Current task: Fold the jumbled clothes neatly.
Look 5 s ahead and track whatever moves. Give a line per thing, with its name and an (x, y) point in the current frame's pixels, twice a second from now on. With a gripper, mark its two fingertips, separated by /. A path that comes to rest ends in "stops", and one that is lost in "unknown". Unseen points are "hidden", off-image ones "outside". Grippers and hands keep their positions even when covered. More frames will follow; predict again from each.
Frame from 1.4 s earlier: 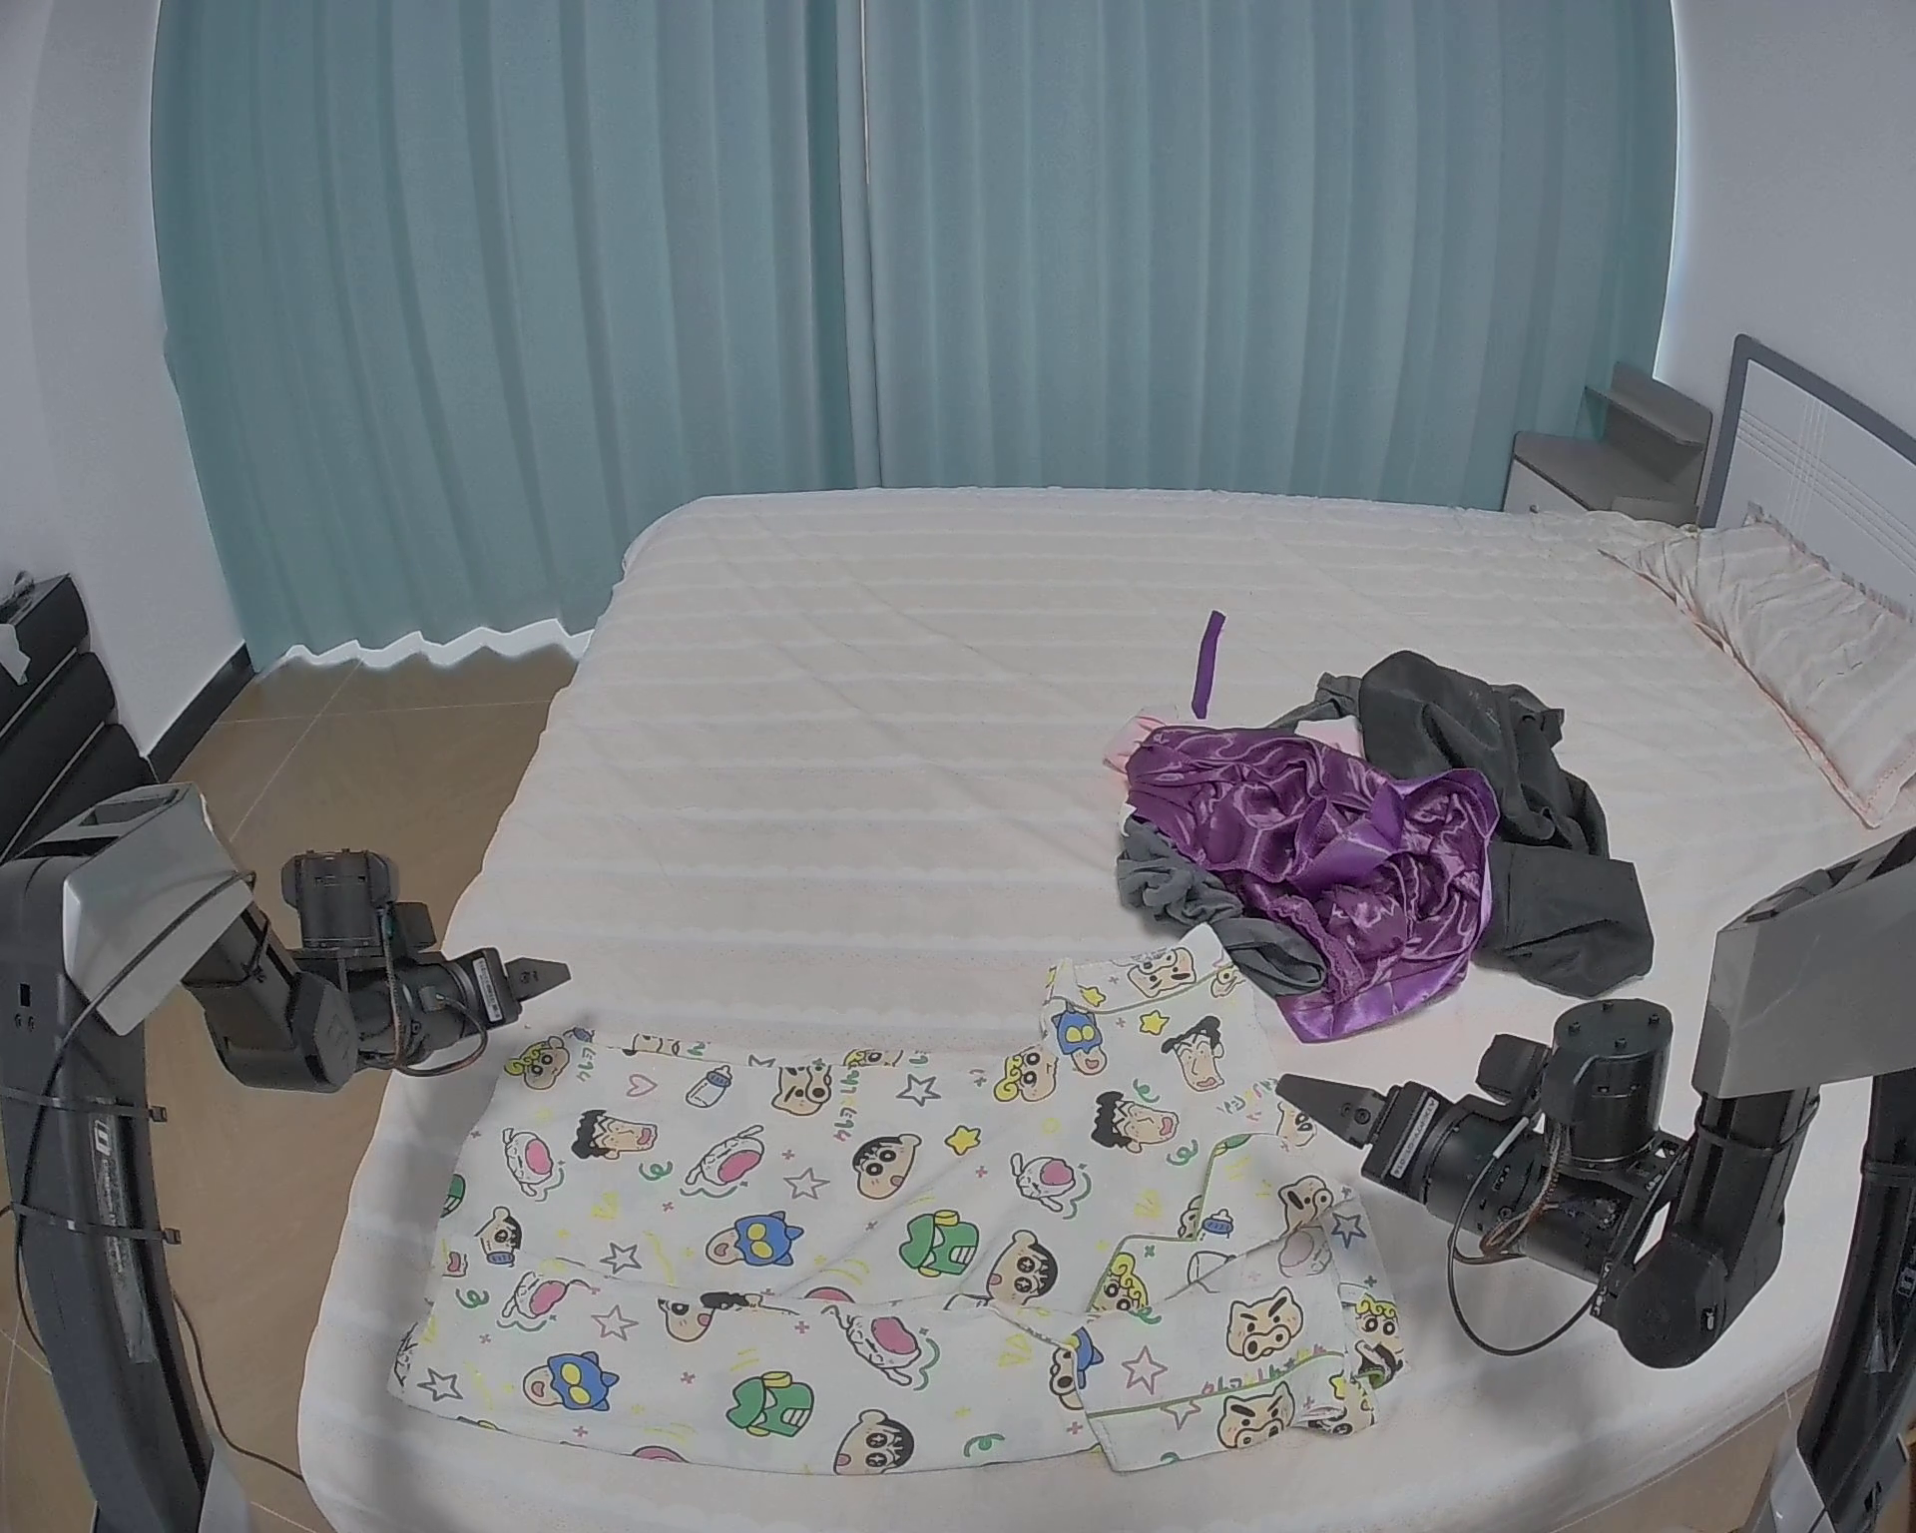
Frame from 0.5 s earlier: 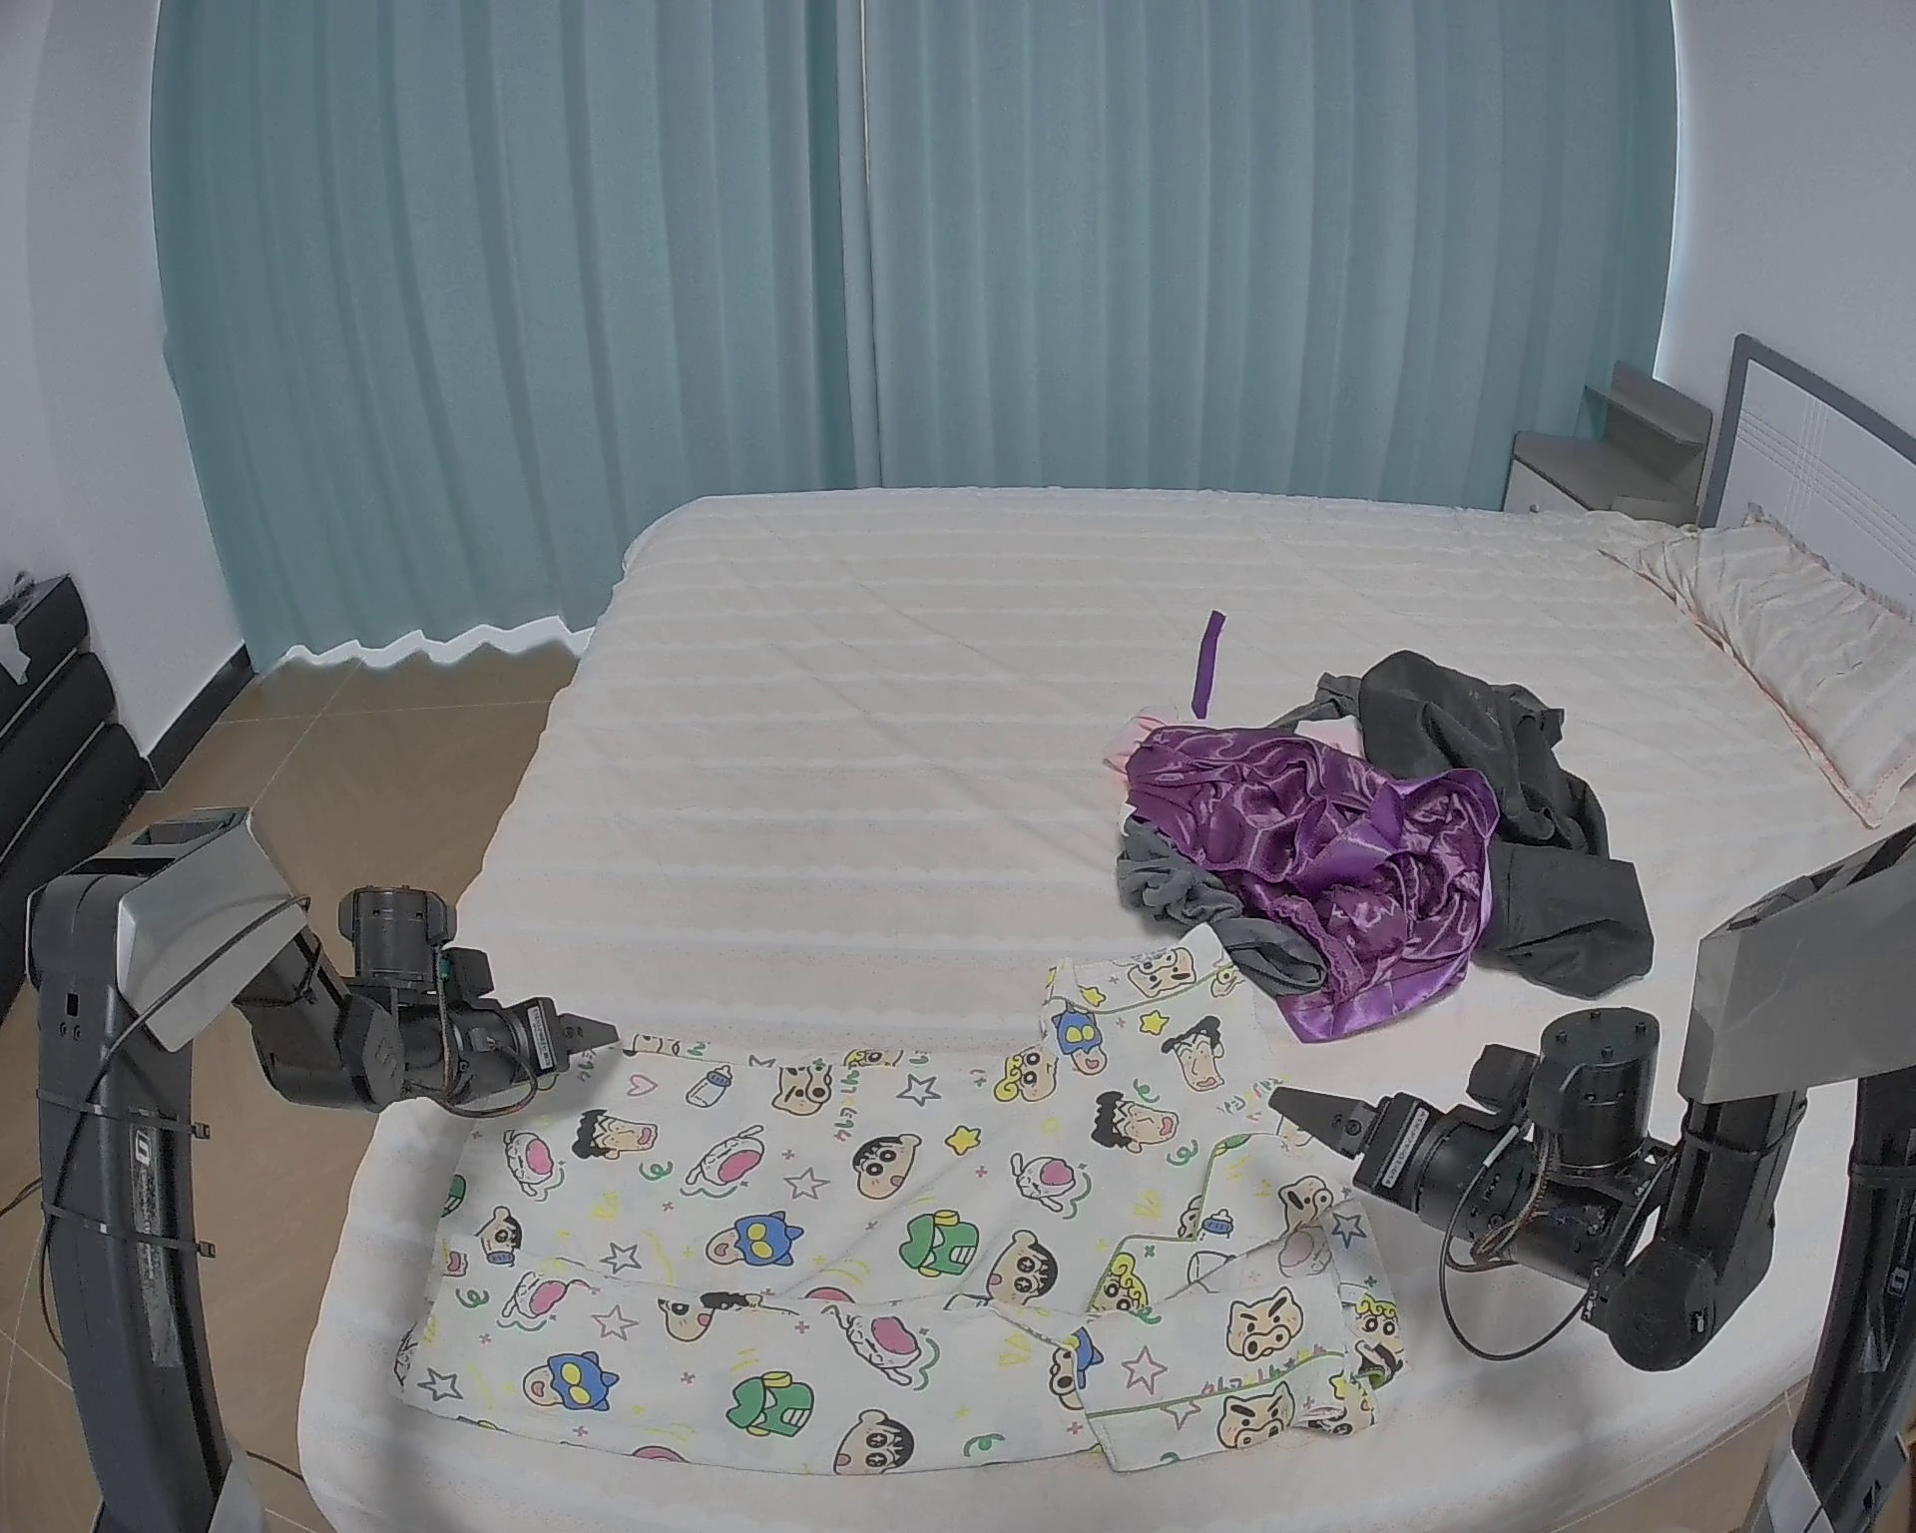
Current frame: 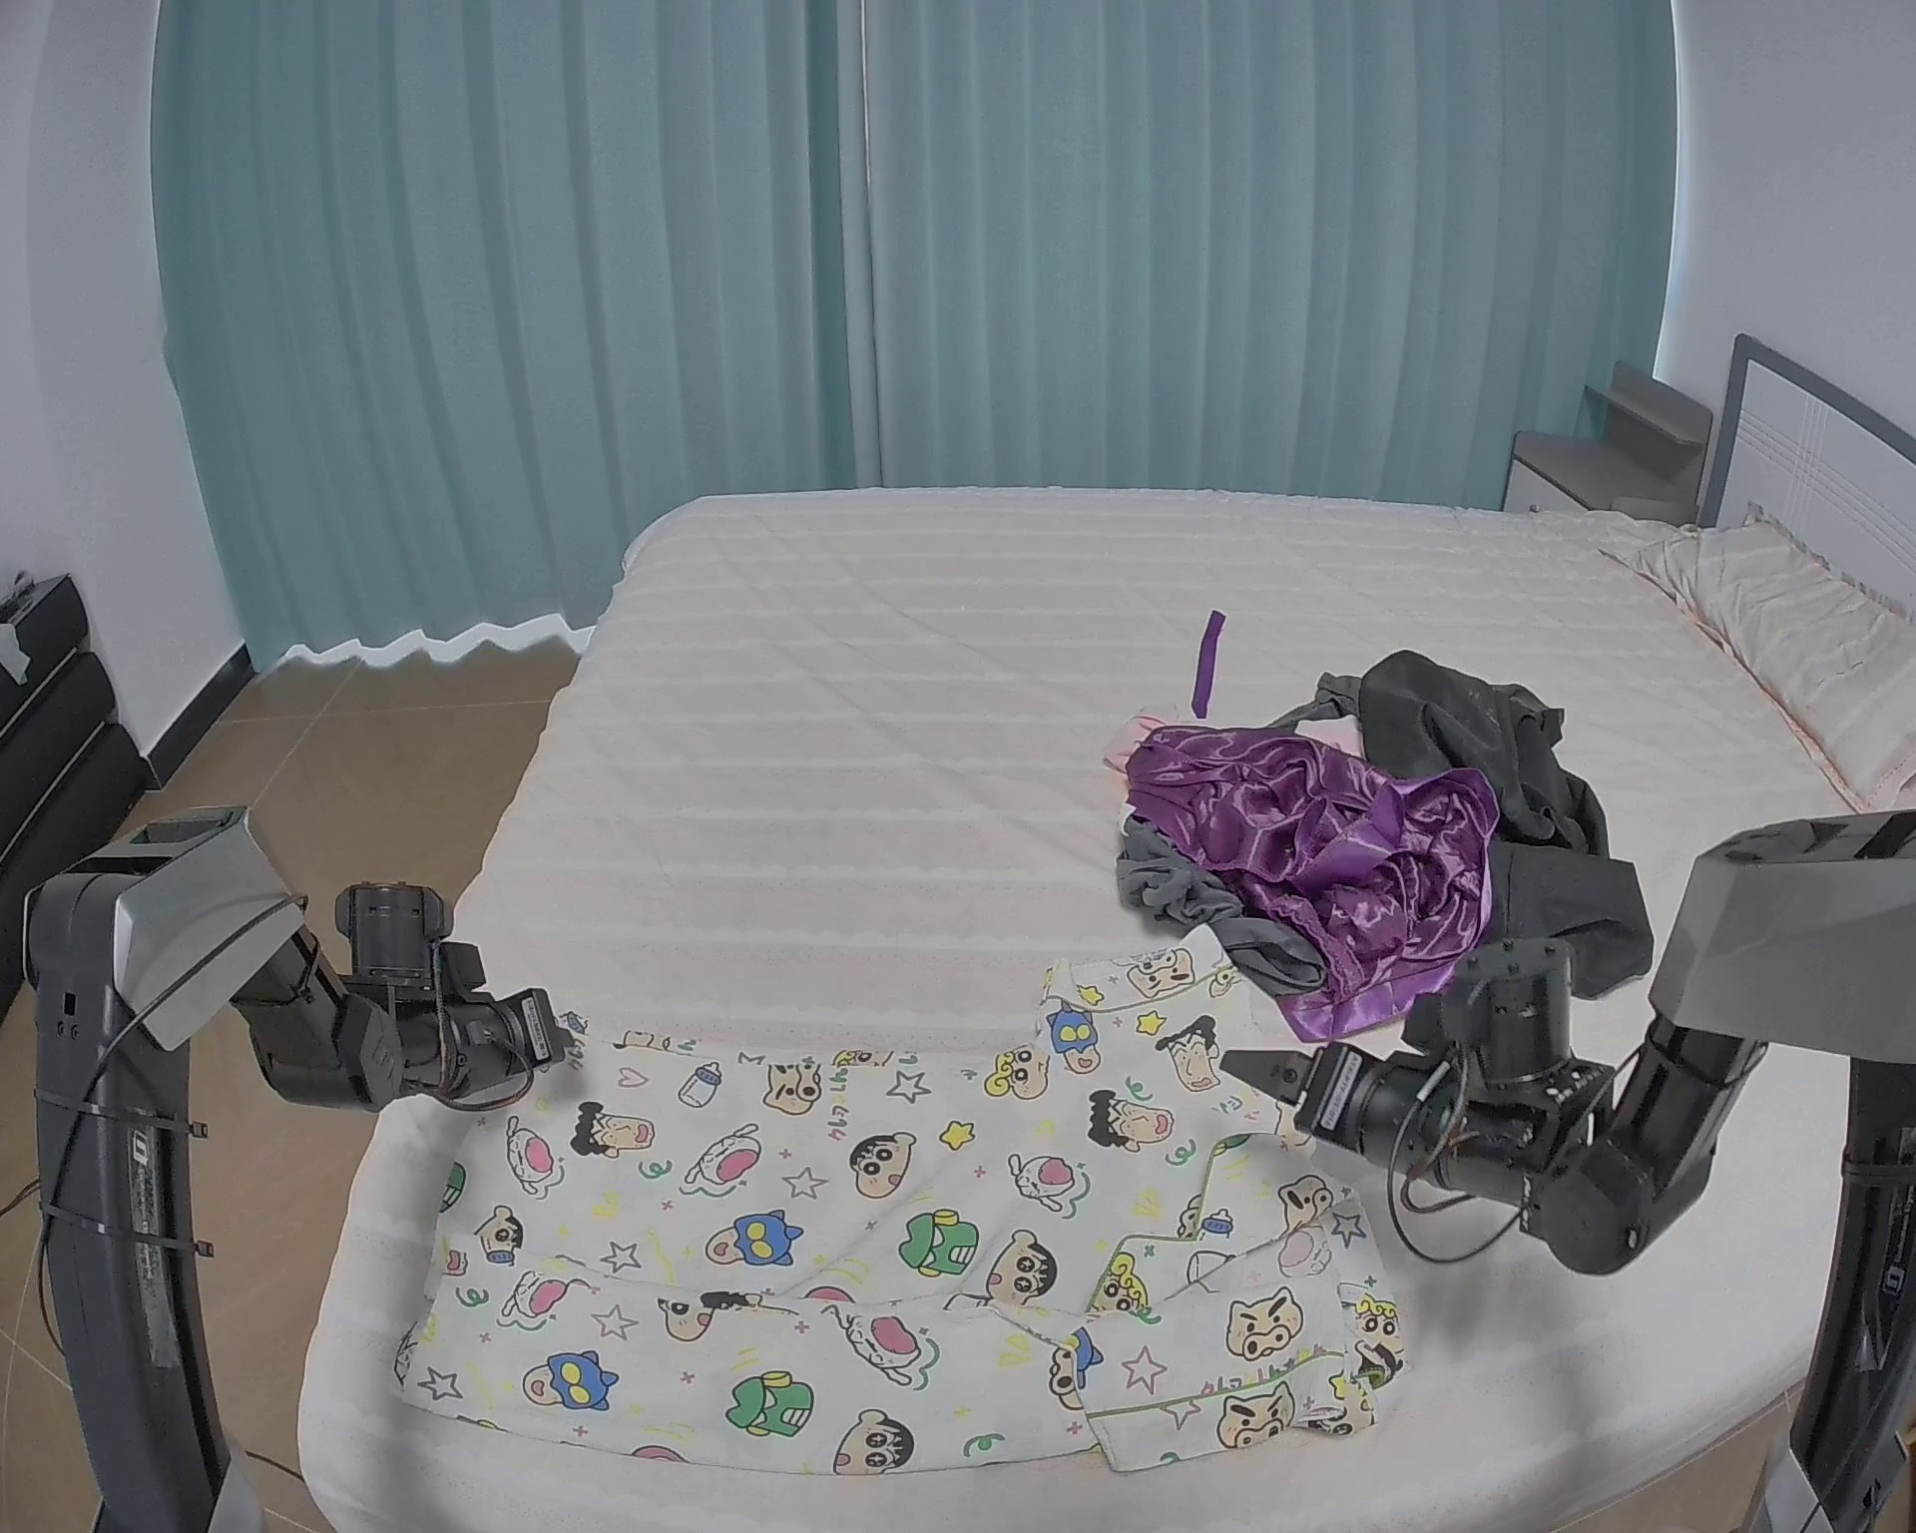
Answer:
white cartoon-print pajama top: (910, 1240) (908, 1240) (906, 1240) (904, 1240) (899, 1225) (895, 1209) (892, 1197) (893, 1213) (897, 1246) (902, 1277) (908, 1296)
robot's left gripper: (562, 1039)/(566, 1038) (559, 1017)/(564, 1015) (584, 1014)/(589, 1012) (569, 1002)/(573, 1000) (528, 971)/(532, 968) (520, 959)/(524, 957) (516, 940)/(520, 938) (508, 959)/(511, 957) (477, 1004)/(481, 1002) (464, 1078)/(469, 1077) (486, 1169)/(491, 1168)
robot's right gripper: (1231, 1061)/(1327, 1105) (1165, 903)/(1264, 955) (1140, 964)/(1241, 1006) (1178, 981)/(1192, 989) (1230, 973)/(1234, 976) (1224, 946)/(1229, 949) (1221, 907)/(1226, 910) (1230, 947)/(1234, 950) (1261, 1019)/(1265, 1021) (1274, 1151)/(1279, 1152) (1265, 1231)/(1270, 1232)

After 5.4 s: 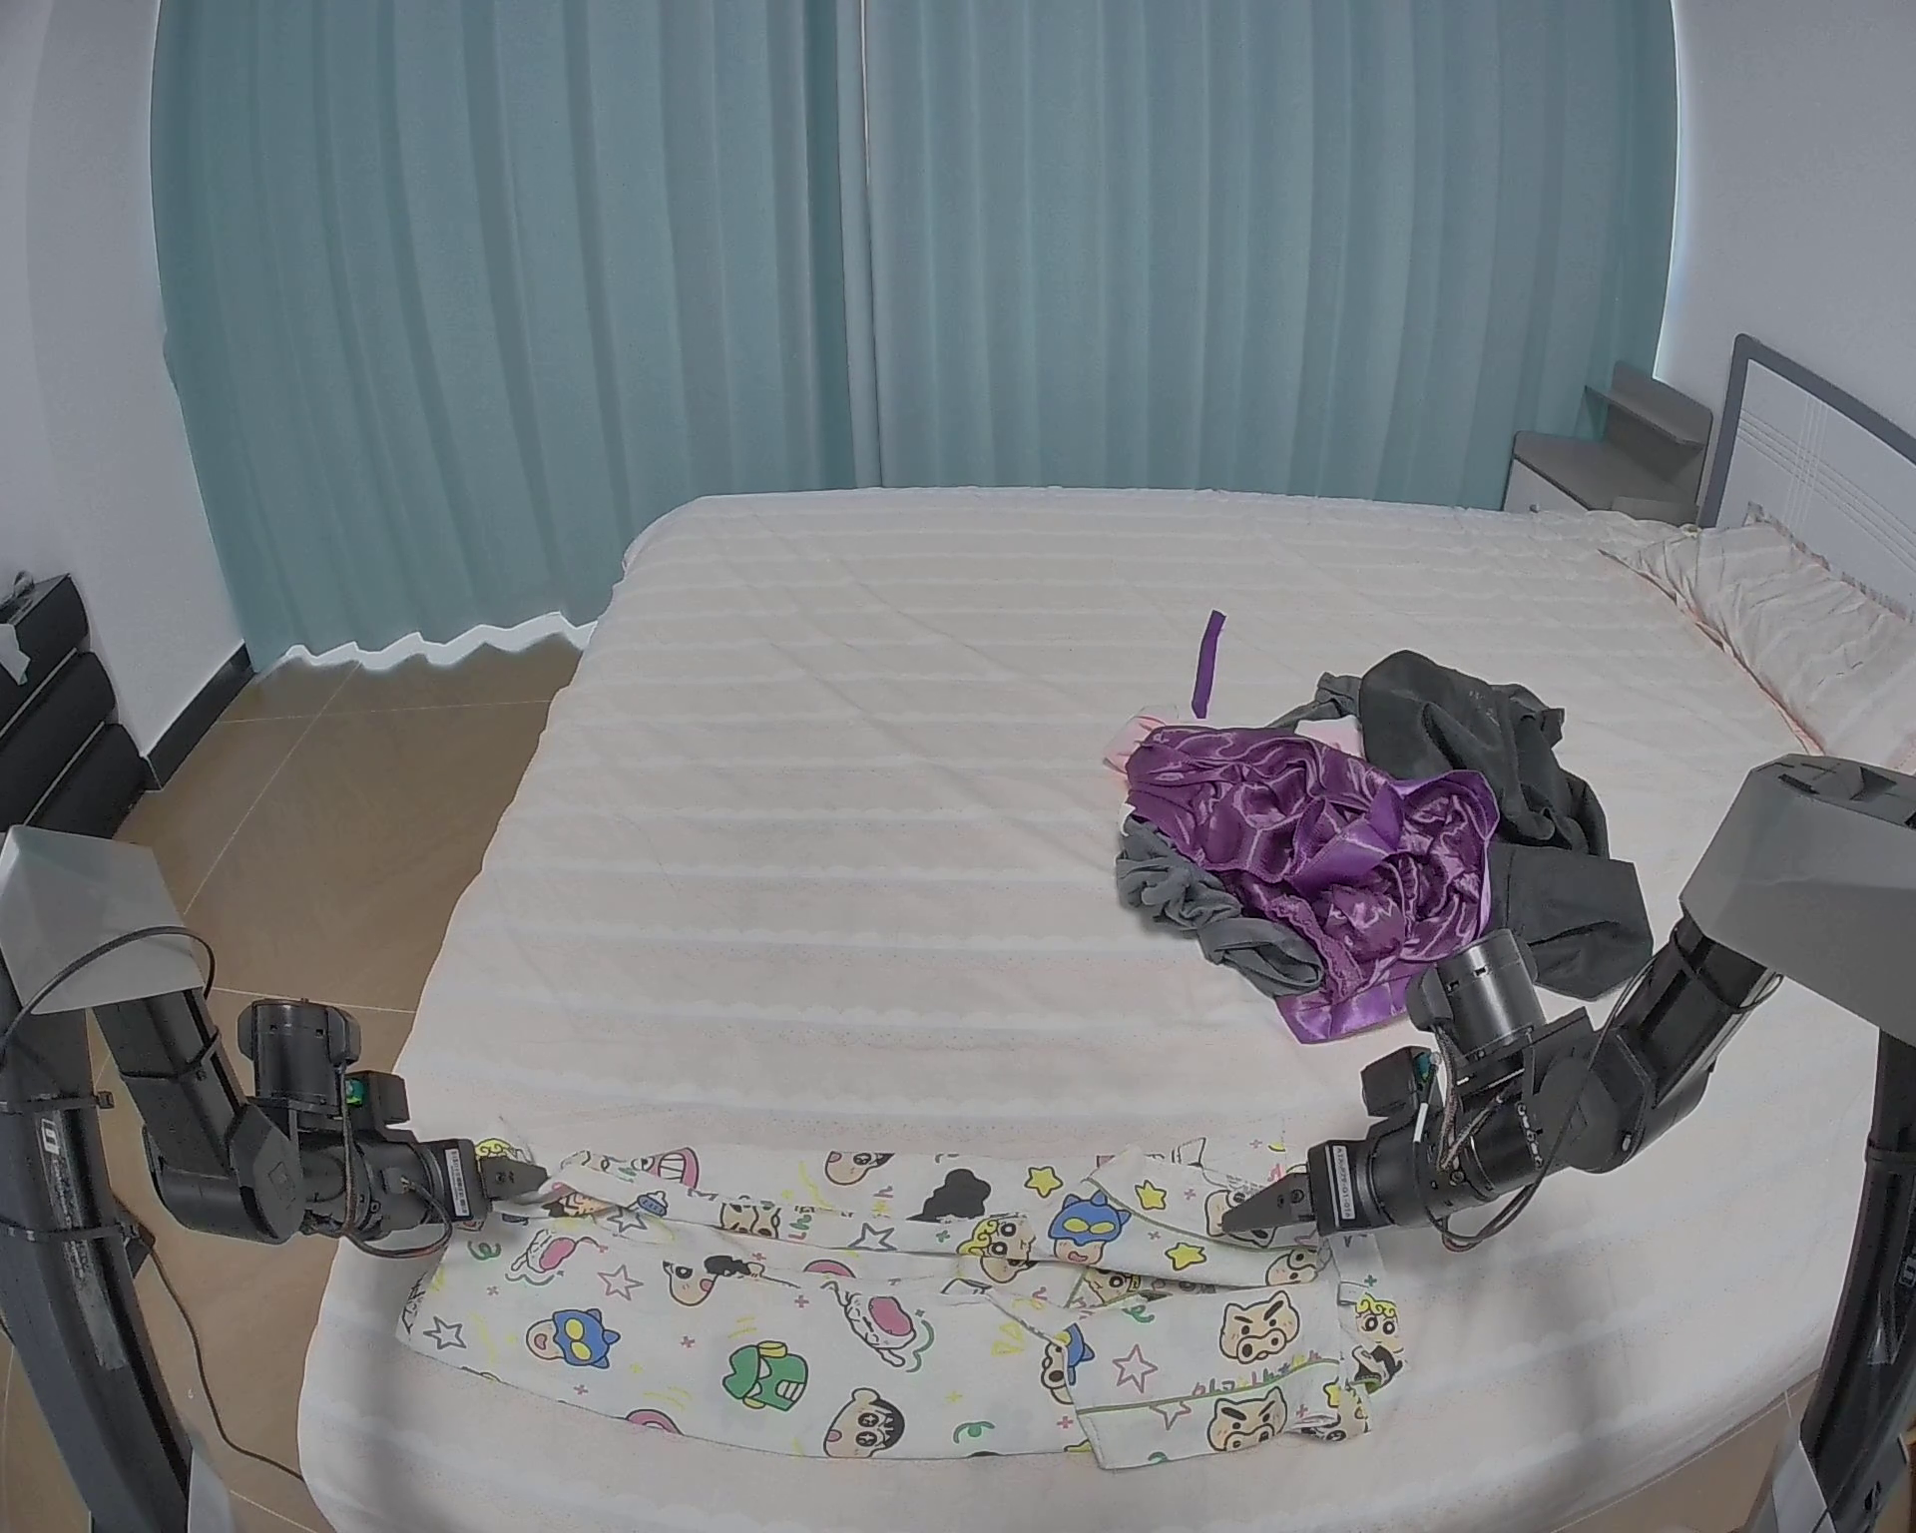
robot's left gripper: (440, 1187)/(541, 1177) (421, 1169)/(493, 1098) (415, 1160)/(470, 1071) stops
robot's right gripper: (1230, 1222)/(1320, 1218) (1218, 1194)/(1332, 1199) (1272, 1224)/(1283, 1224) (1253, 1156)/(1258, 1156) (1224, 1106)/(1229, 1105) (1195, 1096)/(1289, 1101) (1227, 1111)/(1338, 1158) (1190, 1128)/(1298, 1180) (1177, 1137)/(1281, 1178) (1240, 1176)/(1244, 1177) (1286, 1203)/(1290, 1205)

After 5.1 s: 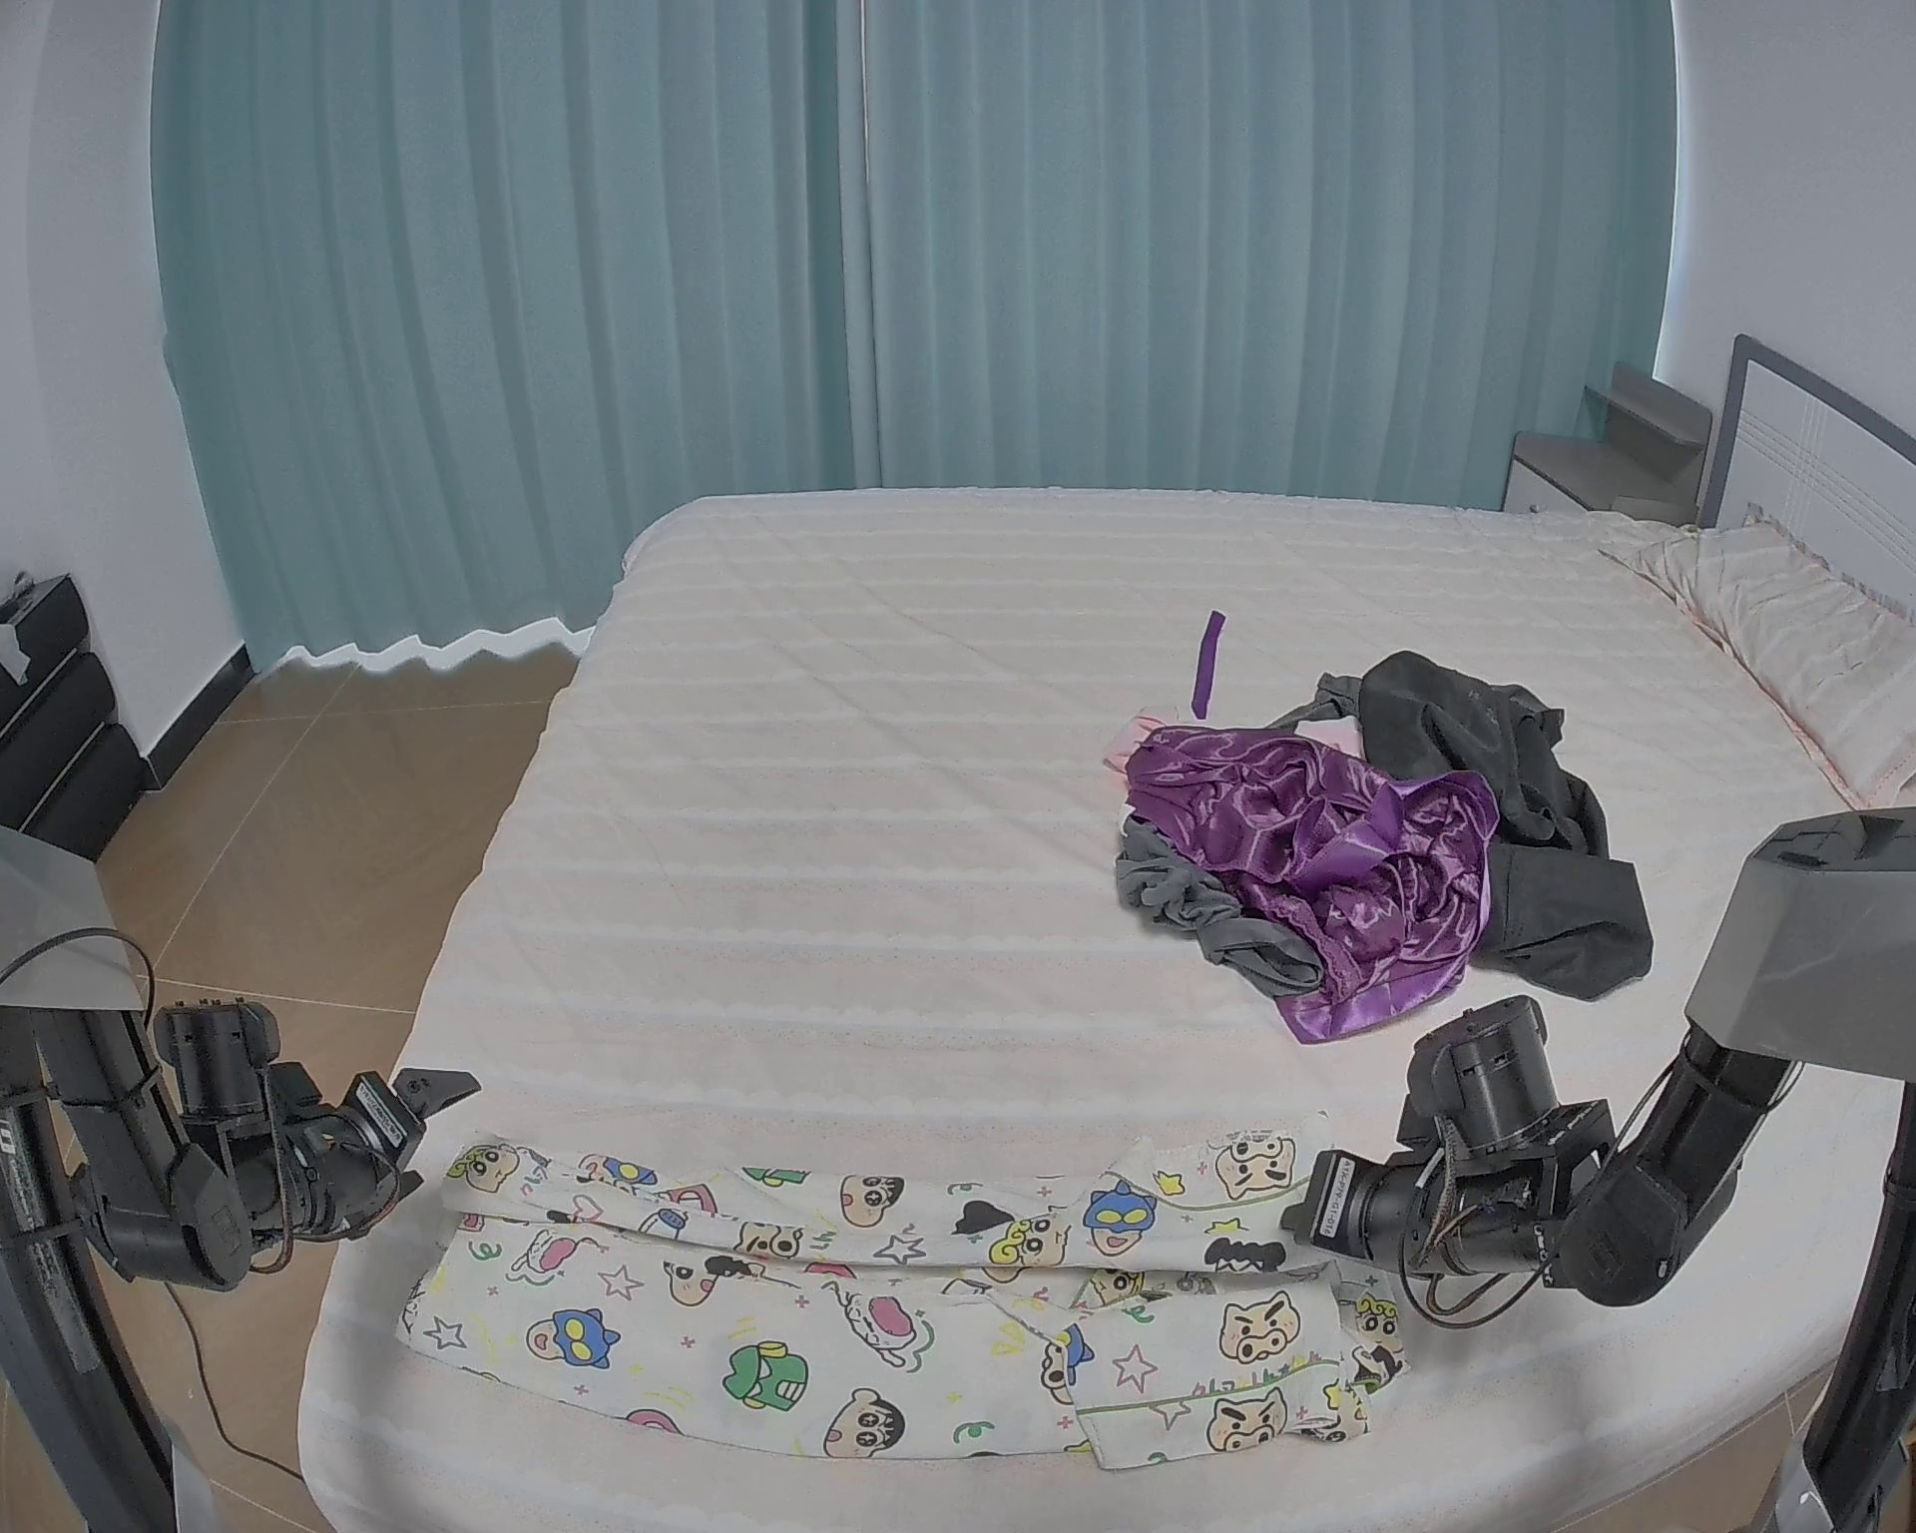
white cartoon-print pajama top: (922, 1300) (922, 1300) (922, 1300) (922, 1300) (922, 1300) (922, 1290) (922, 1265) (925, 1244) (947, 1243) (1000, 1254) (1000, 1251)
robot's left gripper: (419, 1174)/(474, 1085) (418, 1174)/(473, 1085) (419, 1174)/(473, 1085) (418, 1174)/(473, 1086) (418, 1174)/(473, 1086) (419, 1175)/(474, 1087) (419, 1176)/(474, 1087) (422, 1173)/(478, 1085) (422, 1174)/(478, 1086) (464, 1145)/(536, 1071) (530, 1119)/(635, 1088)
robot's right gripper: (1289, 1215)/(1292, 1216) (1262, 1232)/(1334, 1250) (1228, 1117)/(1345, 1155) (1129, 1145)/(1248, 1179) (1162, 1155)/(1278, 1198) (1291, 1133)/(1389, 1202) (1278, 1168)/(1376, 1231) stops

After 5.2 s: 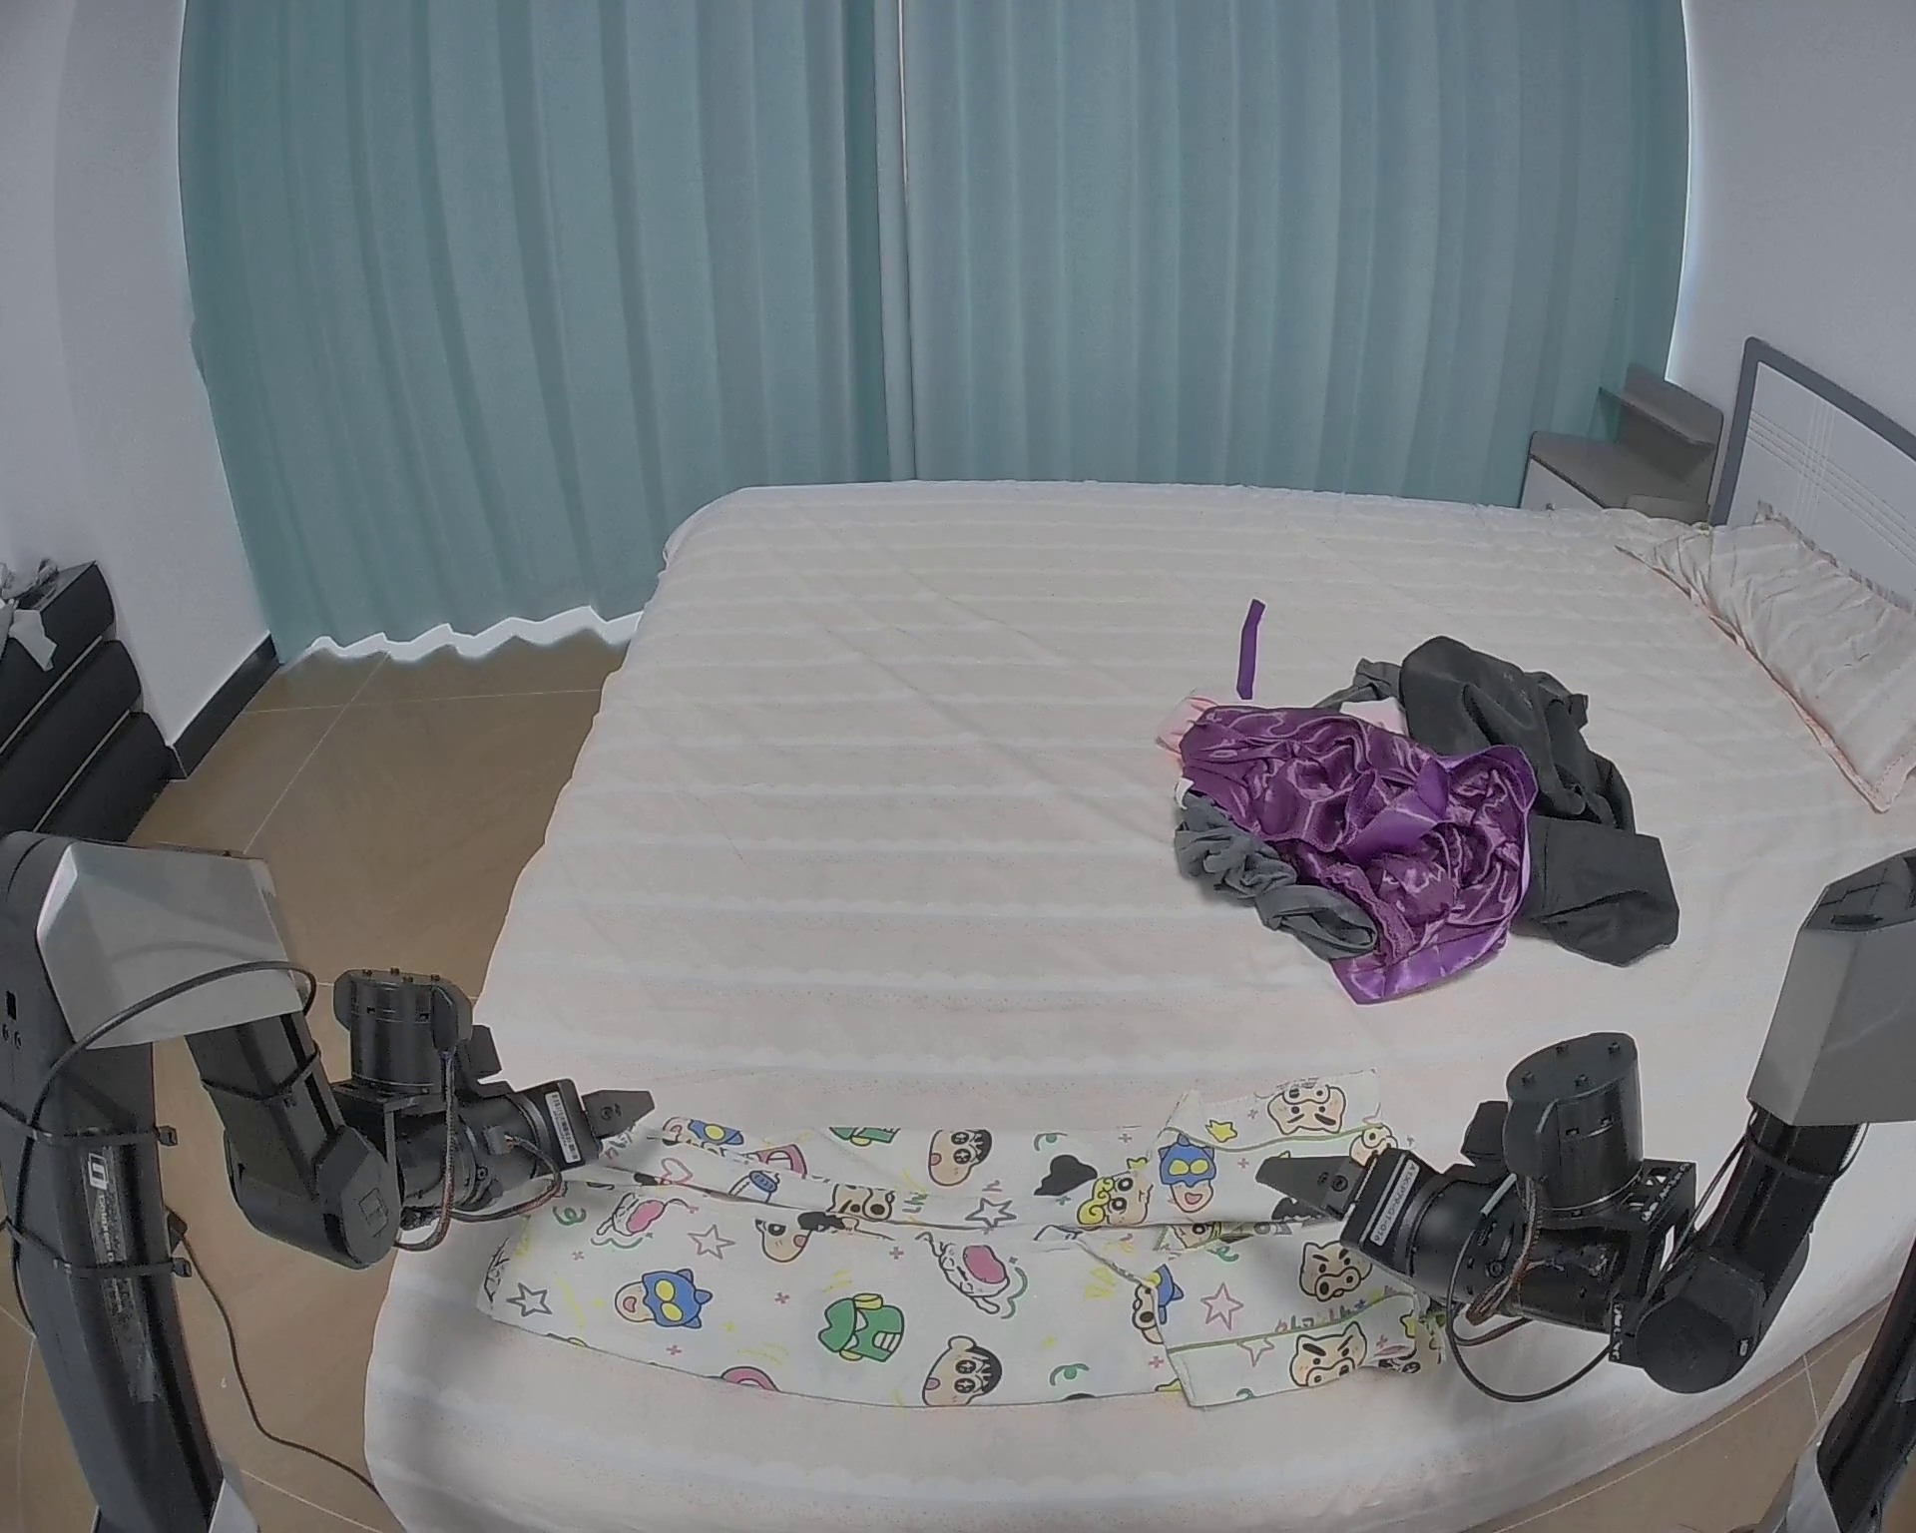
white cartoon-print pajama top: (1000, 1249) (997, 1242) (967, 1219) (956, 1207) (955, 1207) (955, 1202) (950, 1186) (954, 1202) (965, 1229) (975, 1247) (976, 1249)
robot's left gripper: (538, 1130)/(643, 1100) (570, 1115)/(576, 1113) (569, 1007)/(573, 1005) (568, 966)/(572, 963) (568, 964)/(572, 961) (569, 951)/(573, 948) (562, 920)/(566, 917) (538, 941)/(543, 938) (529, 1064)/(533, 1062) (533, 1145)/(537, 1143) (472, 1180)/(565, 1147)
robot's right gripper: (1267, 1170)/(1362, 1230) (1267, 1170)/(1362, 1231) (1283, 1159)/(1375, 1223) (1296, 1140)/(1383, 1209) (1294, 1114)/(1375, 1180) (1330, 1129)/(1333, 1131) (1363, 1045)/(1365, 1048) (1370, 1063)/(1372, 1066) (1368, 1137)/(1370, 1140) (1360, 1212)/(1363, 1214) (1316, 1195)/(1405, 1238)

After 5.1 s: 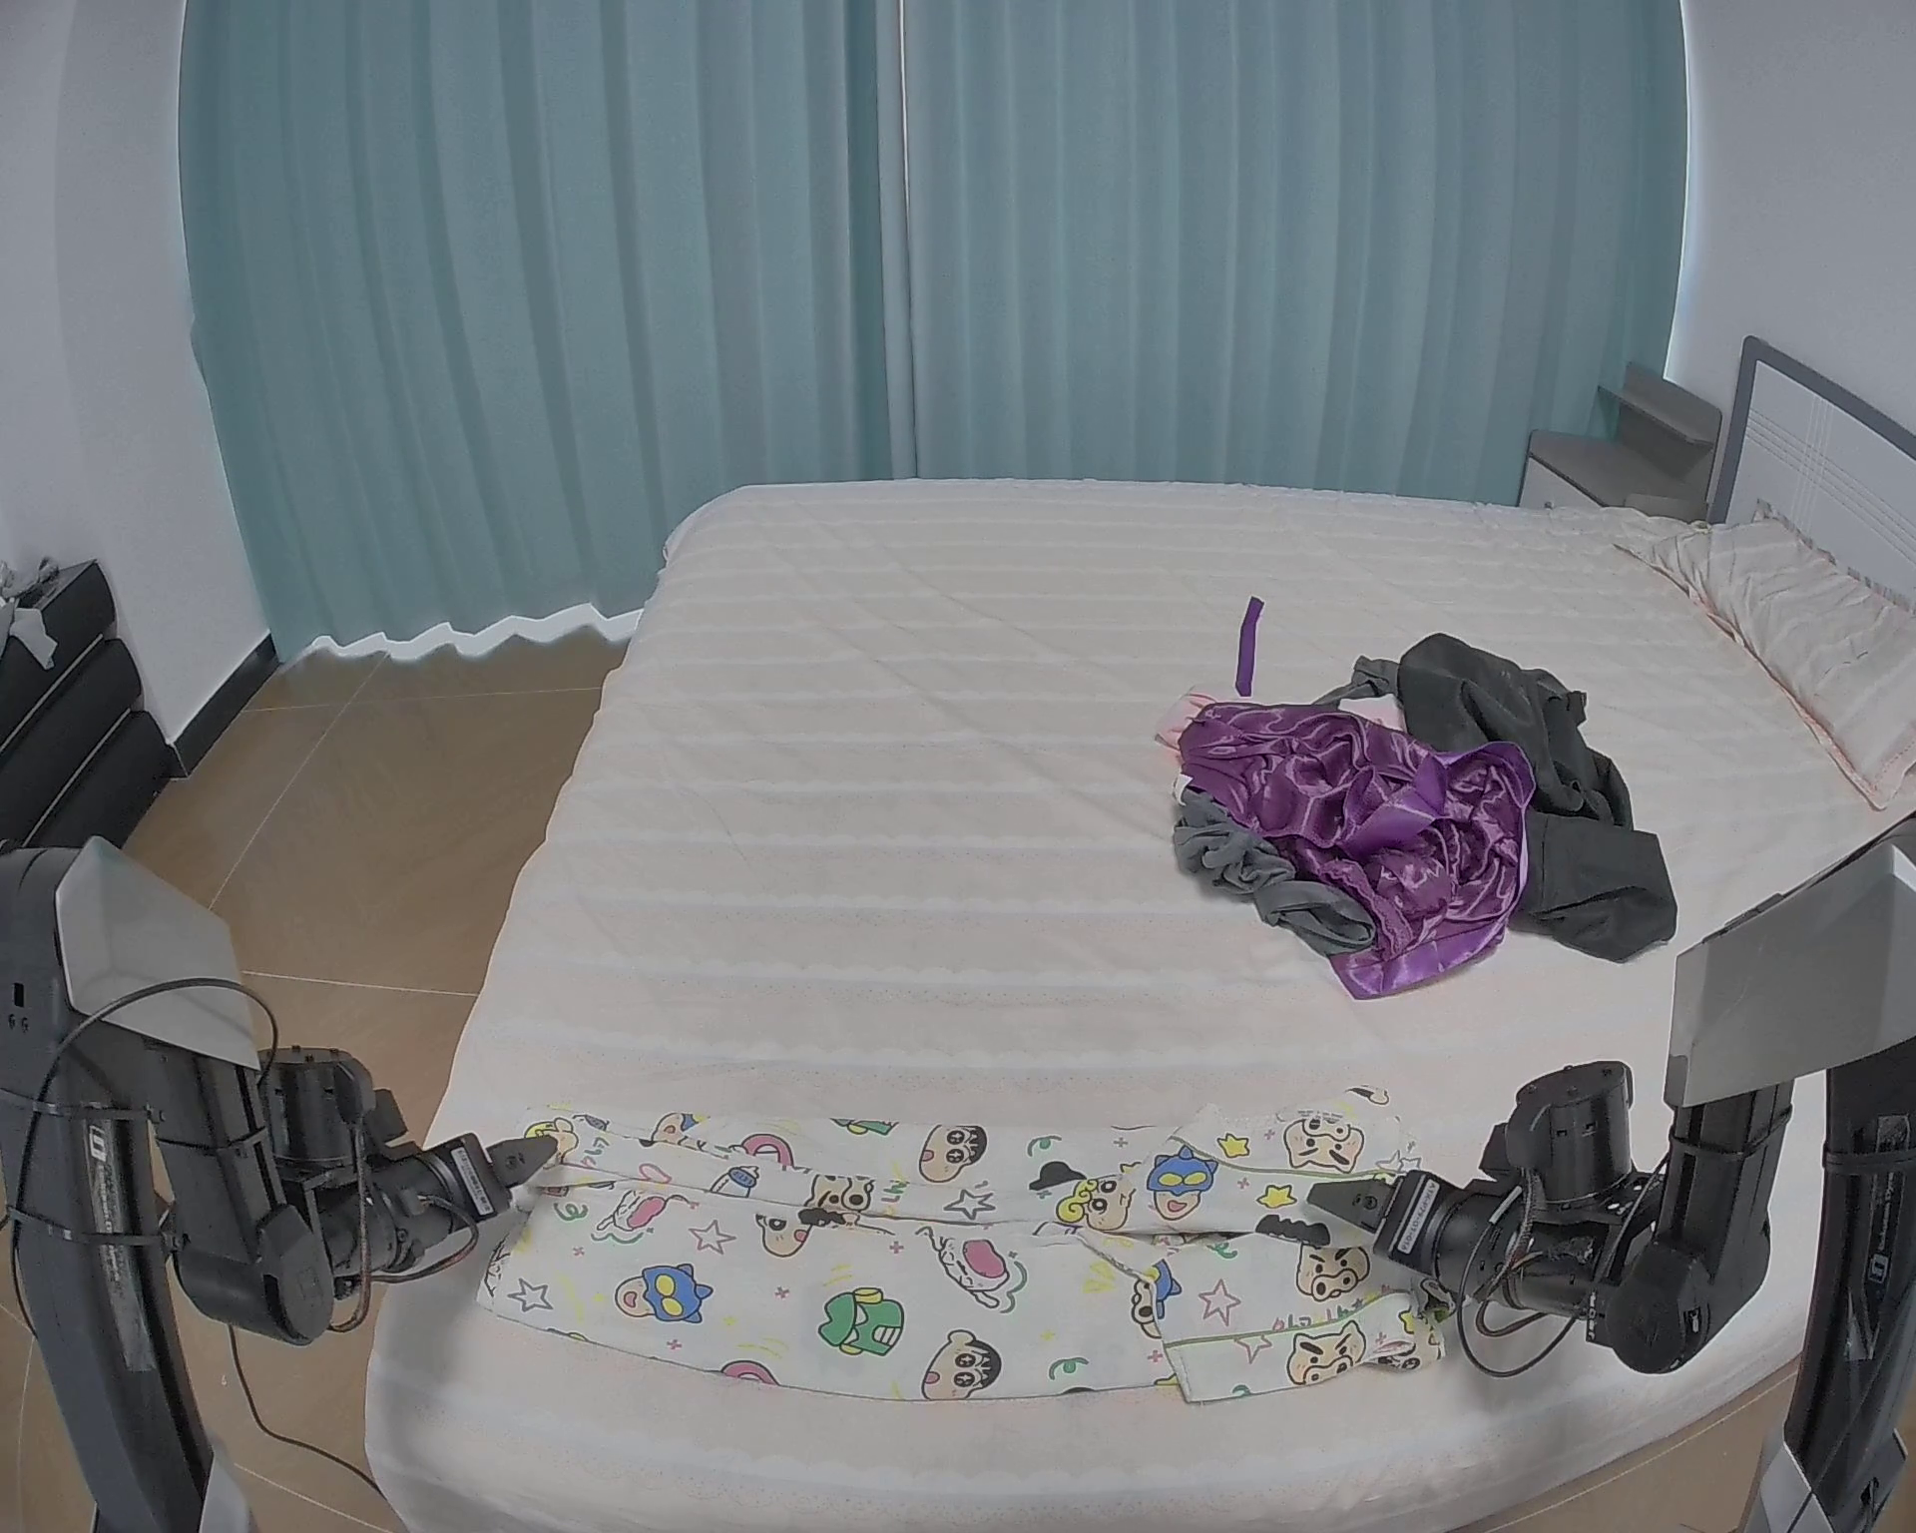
robot's left gripper: (454, 1182)/(548, 1144) (446, 1106)/(526, 1046) (565, 1038)/(652, 972) (630, 1124)/(730, 1070) (579, 1189)/(687, 1145) (552, 1185)/(664, 1143) (528, 1060)/(647, 1044) (496, 1086)/(598, 1074) (509, 1121)/(608, 1114) (543, 1136)/(547, 1135) (526, 1167)/(530, 1167)

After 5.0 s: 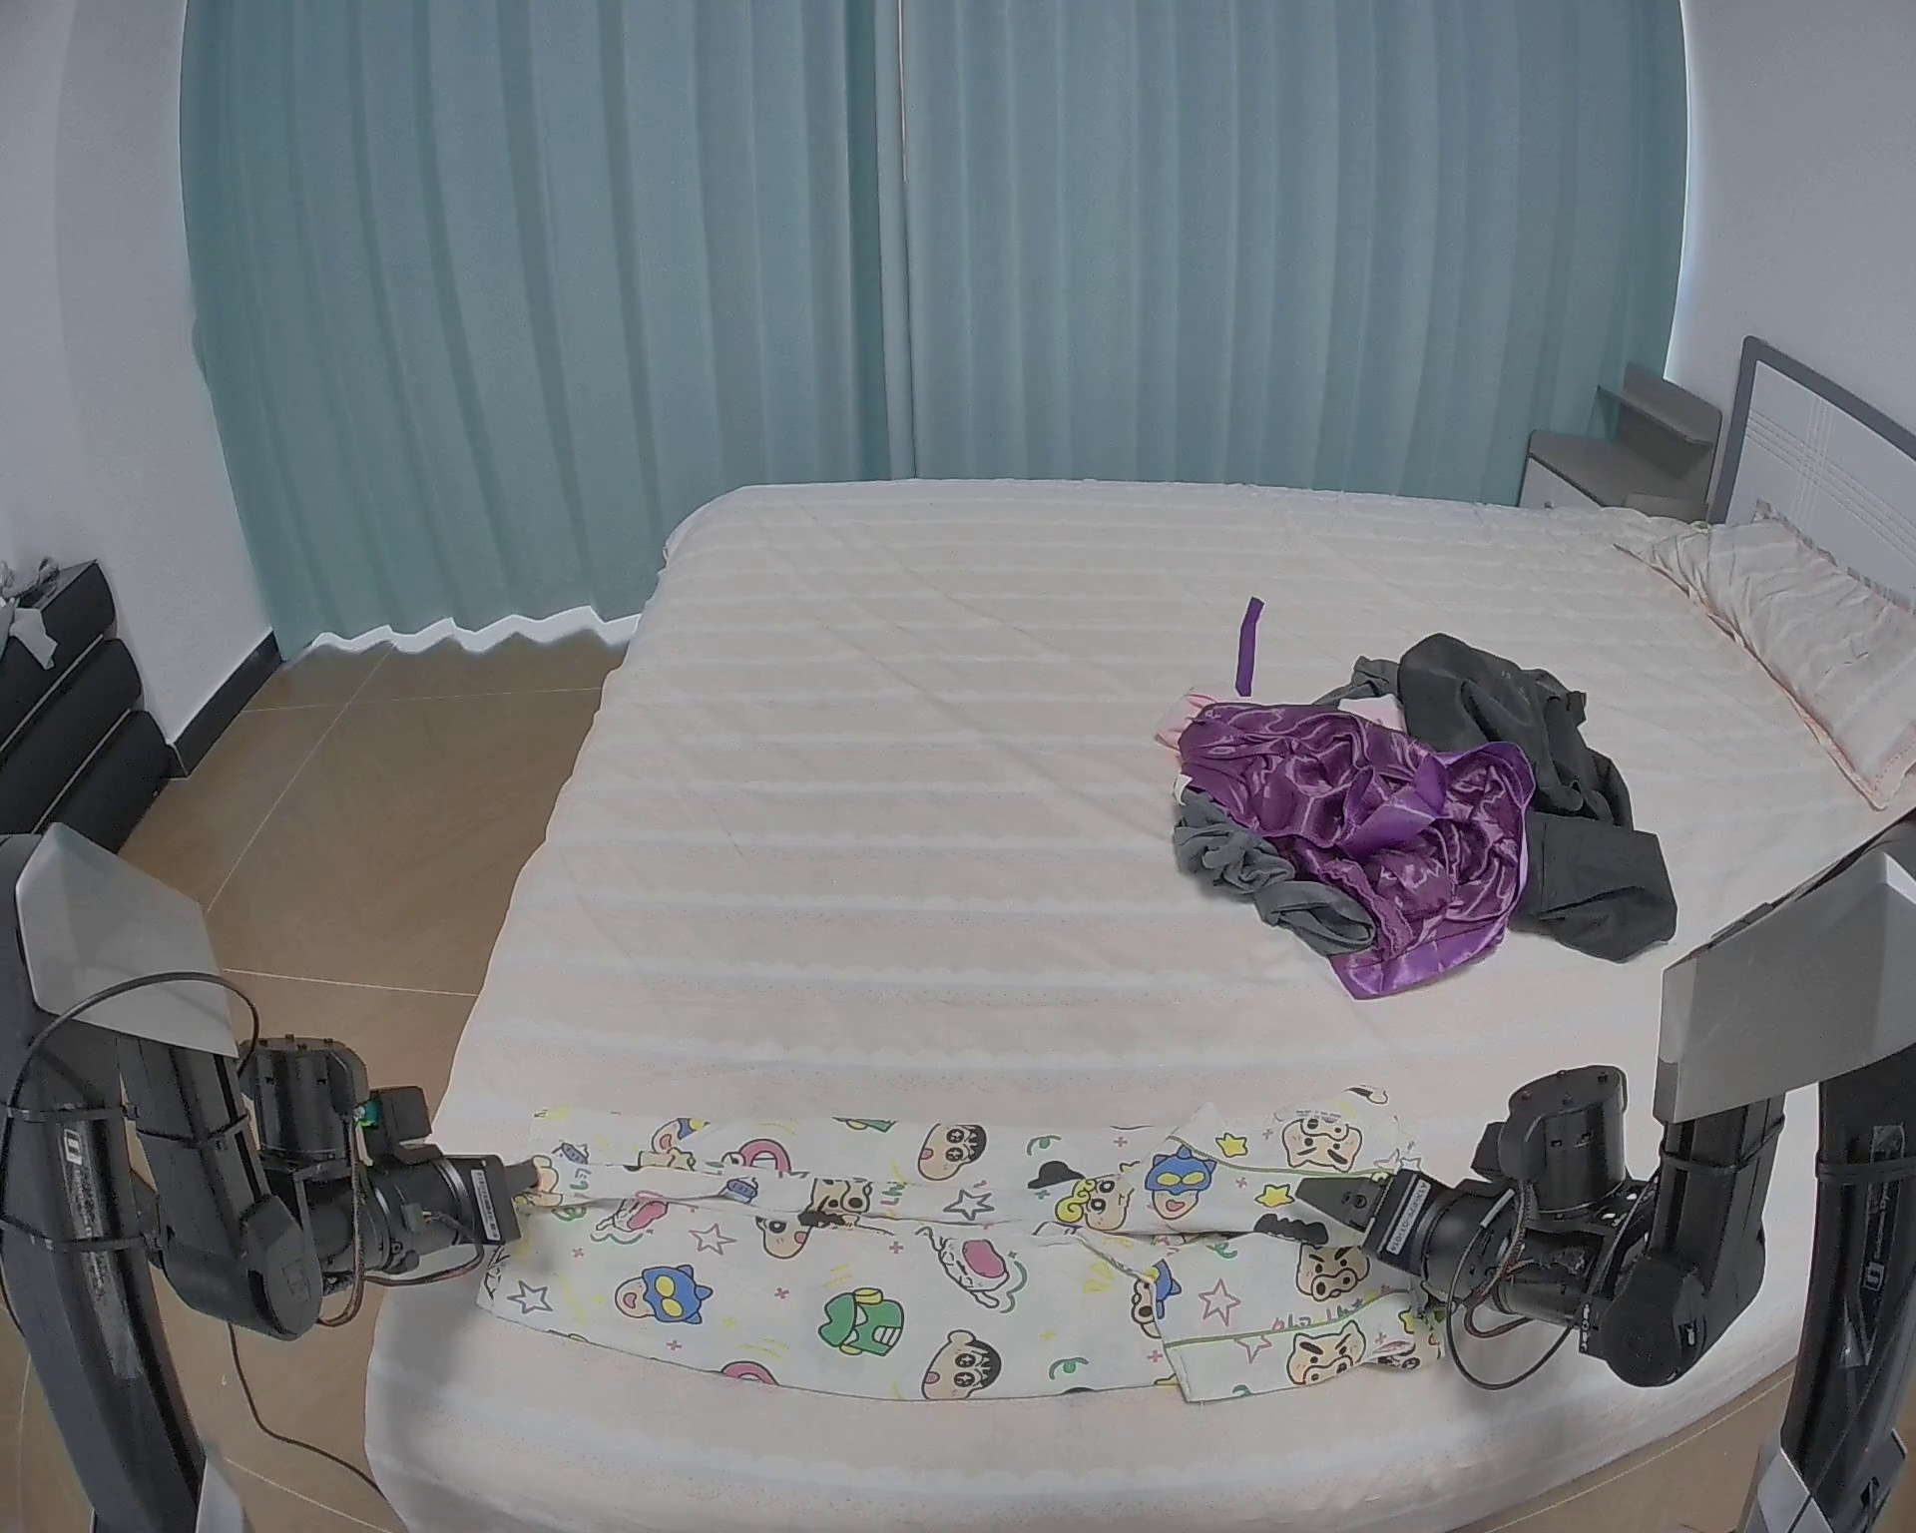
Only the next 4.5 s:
robot's left gripper: (526, 1167)/(530, 1167) (470, 1218)/(571, 1224) (453, 1112)/(558, 1089) (643, 1115)/(757, 1085) (657, 1208)/(775, 1187) (611, 1214)/(731, 1190) (521, 1115)/(632, 1072) (462, 1142)/(567, 1130) (514, 1180)/(620, 1177) (536, 1193)/(644, 1196)

